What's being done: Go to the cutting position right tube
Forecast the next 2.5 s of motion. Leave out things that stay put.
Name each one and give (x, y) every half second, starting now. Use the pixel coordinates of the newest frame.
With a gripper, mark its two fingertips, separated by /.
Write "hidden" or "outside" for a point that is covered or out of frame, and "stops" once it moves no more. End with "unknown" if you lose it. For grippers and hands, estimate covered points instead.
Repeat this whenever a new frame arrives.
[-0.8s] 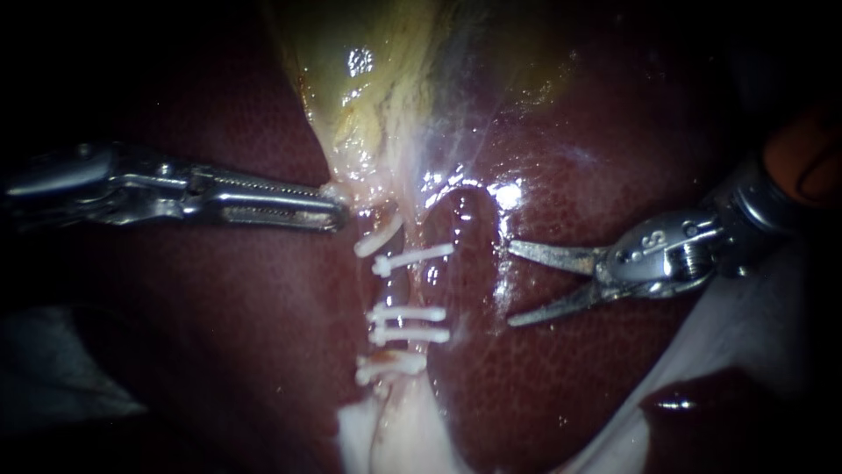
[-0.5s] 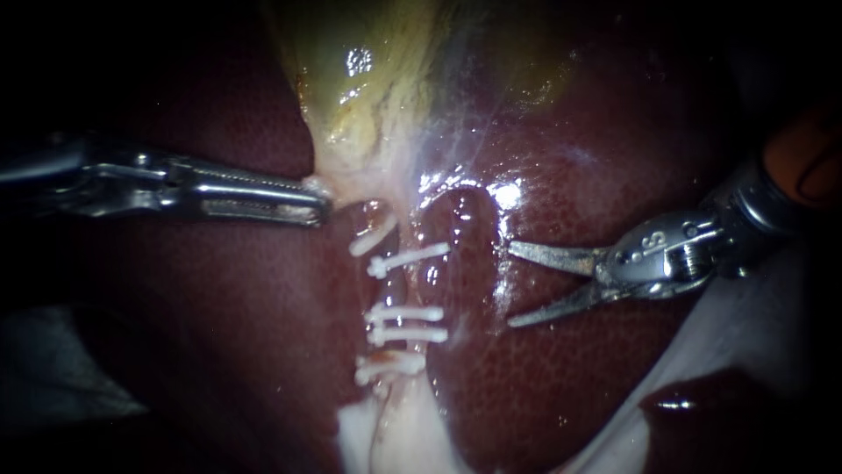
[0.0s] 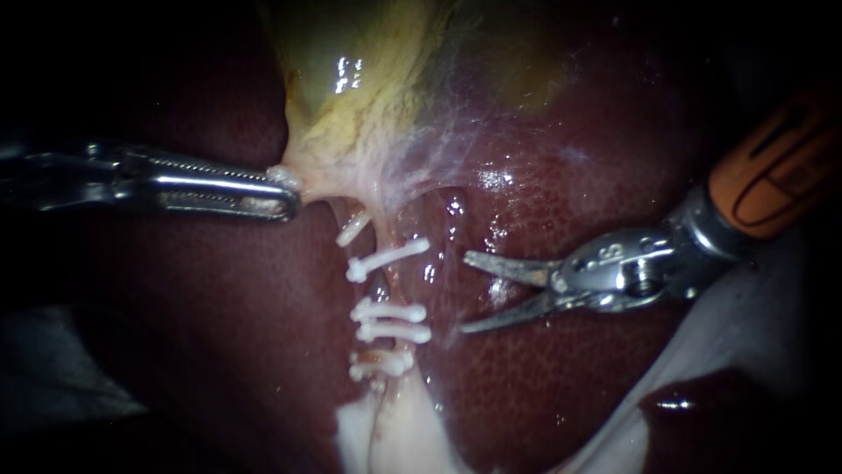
tissue tube with three white clips: (392, 287) (392, 287) (387, 289) (382, 290) (375, 292) (372, 294)
right gripper: (464, 257)/(462, 329) (420, 263)/(418, 327) (377, 276)/(380, 332) (333, 283)/(340, 334) (297, 272)/(299, 323) (288, 276)/(291, 328)

